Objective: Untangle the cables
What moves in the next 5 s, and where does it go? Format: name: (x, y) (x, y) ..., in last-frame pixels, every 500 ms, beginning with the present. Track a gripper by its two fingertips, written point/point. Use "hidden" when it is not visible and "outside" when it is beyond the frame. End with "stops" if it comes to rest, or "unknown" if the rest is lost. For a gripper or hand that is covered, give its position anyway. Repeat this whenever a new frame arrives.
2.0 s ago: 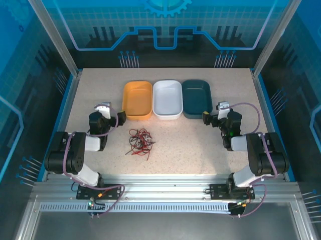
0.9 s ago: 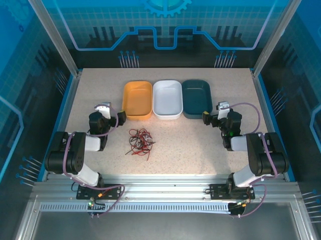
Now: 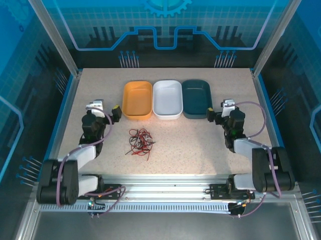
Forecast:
tangle of red and white cables: (141, 142) (141, 142) (141, 142) (141, 142) (141, 142) (143, 143) (143, 143) (143, 143) (145, 142) (153, 139) (157, 136)
black cable: (142, 143) (142, 143) (142, 143) (142, 143) (142, 143) (143, 143) (143, 143) (143, 143) (146, 140) (155, 134) (159, 132)
black cable: (137, 144) (137, 144) (137, 144) (137, 144) (137, 144) (138, 145) (138, 145) (138, 145) (140, 143) (149, 139) (152, 137)
black cable: (140, 141) (140, 141) (140, 141) (140, 141) (140, 141) (142, 142) (142, 142) (142, 142) (144, 140) (152, 136) (156, 134)
robot's left gripper: (100, 106)/(117, 106) (94, 110)/(109, 105) (115, 133)/(126, 127) (128, 149)/(137, 143) (135, 146)/(140, 144) (144, 140)/(146, 139) (135, 138)/(139, 136) (128, 145)/(136, 142) (138, 145)/(142, 143) (149, 137)/(151, 136) (148, 137)/(153, 135)
robot's right gripper: (211, 109)/(228, 107) (205, 106)/(224, 106) (170, 124)/(188, 120) (154, 137)/(166, 133) (146, 141)/(155, 138) (151, 139)/(158, 137) (150, 140)/(156, 137) (146, 140)/(152, 137) (156, 135)/(156, 135) (165, 125)/(165, 125) (171, 120)/(171, 120)

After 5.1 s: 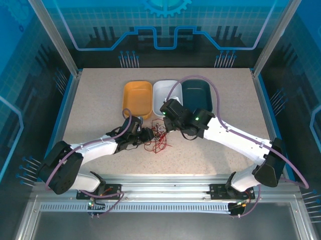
black cable: (160, 131) (162, 127) (164, 125) (166, 122) (166, 110) (168, 107) (193, 101) stops
robot's left gripper: (149, 137)/(153, 135) (149, 136)/(153, 134) (146, 131)/(154, 129) (140, 129)/(154, 125) (137, 129)/(151, 126) (134, 129)/(148, 125) (133, 130)/(147, 125) (131, 131)/(146, 126) (130, 132)/(144, 127) (128, 134)/(143, 129) (128, 134)/(143, 129)
robot's right gripper: (172, 119)/(172, 119) (176, 114)/(176, 114) (179, 109)/(179, 109) (178, 106)/(178, 106) (178, 100)/(178, 100) (180, 98)/(180, 98) (203, 81)/(203, 81) (206, 84)/(206, 84) (204, 84)/(204, 84) (198, 91)/(198, 91) (195, 99)/(195, 99)

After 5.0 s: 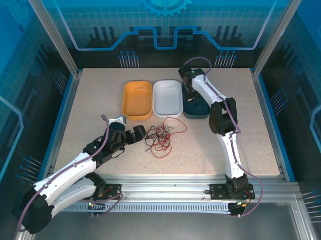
robot's left gripper: (128, 134)/(143, 129) (128, 135)/(143, 130) (128, 135)/(143, 130) (128, 135)/(143, 130) (132, 136)/(147, 132) (136, 137)/(151, 132) (138, 139)/(149, 135) (143, 141)/(147, 139) (145, 136)/(145, 136) (141, 139)/(146, 137) (144, 141)/(144, 141)
robot's right gripper: (195, 99)/(195, 99) (194, 94)/(198, 92) (198, 84)/(205, 81) (197, 96)/(204, 94) (179, 118)/(186, 116) (178, 121)/(183, 119) (184, 131)/(184, 131) (181, 134)/(181, 134) (180, 132)/(185, 132) (179, 130)/(187, 129) (167, 124)/(184, 121)

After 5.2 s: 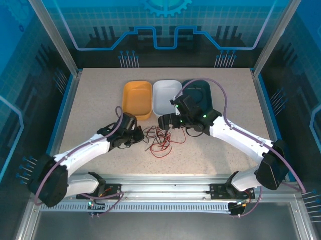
black cable: (152, 136) (149, 131) (146, 126) (144, 124) (144, 121) (144, 119) (150, 115) (158, 111) (170, 105) (189, 95) (200, 91)
robot's left gripper: (142, 137)/(142, 137) (140, 128)/(140, 128) (139, 119)/(139, 119) (137, 118)/(137, 118) (135, 114)/(135, 114) (136, 112)/(136, 112) (137, 114)/(137, 114) (133, 117)/(142, 117) (130, 117)/(144, 117) (129, 118)/(143, 118) (129, 120)/(143, 118)
robot's right gripper: (162, 122)/(179, 119) (153, 123)/(167, 118) (155, 127)/(164, 123) (151, 129)/(158, 125) (154, 127)/(162, 125) (154, 125)/(159, 126) (154, 124)/(154, 124) (162, 110)/(162, 110) (180, 96)/(180, 96) (202, 85)/(202, 85) (211, 82)/(211, 82)

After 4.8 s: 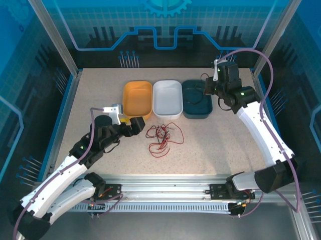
black cable: (201, 89) (199, 94) (197, 100) (195, 103) (193, 104) stops
robot's left gripper: (129, 119)/(143, 118) (129, 120)/(143, 118) (129, 121)/(144, 119) (129, 123)/(144, 121) (129, 123)/(144, 121) (129, 123)/(144, 121) (129, 126)/(144, 123) (128, 136)/(142, 129) (127, 138)/(141, 131) stops
robot's right gripper: (210, 82)/(210, 82) (208, 83)/(208, 83) (205, 89)/(205, 89) (199, 94)/(200, 94) (195, 97)/(197, 97) (197, 94)/(202, 93) (190, 101)/(195, 100) (170, 123)/(174, 121) (167, 134)/(172, 134) (165, 133)/(169, 133) (166, 132)/(166, 132)

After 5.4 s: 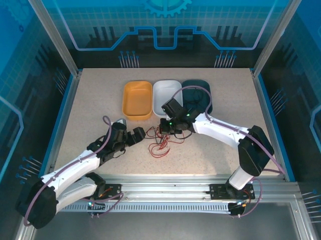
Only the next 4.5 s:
black cable: (159, 134) (156, 132) (153, 130) (150, 122) (148, 117) (153, 117) (159, 114) (168, 106) (168, 108) (165, 113)
robot's left gripper: (129, 139)/(143, 132) (129, 139)/(143, 132) (129, 139)/(143, 132) (128, 138)/(142, 131) (128, 138)/(142, 131) (131, 135)/(144, 130) (131, 126)/(143, 126) (128, 127)/(140, 126) stops
robot's right gripper: (162, 131)/(162, 131) (154, 126)/(154, 126) (145, 113)/(145, 113) (146, 107)/(146, 107) (150, 93)/(150, 93) (156, 85)/(156, 85) (165, 77)/(165, 77) (183, 67)/(183, 67) (171, 68)/(171, 68) (170, 75)/(170, 75)

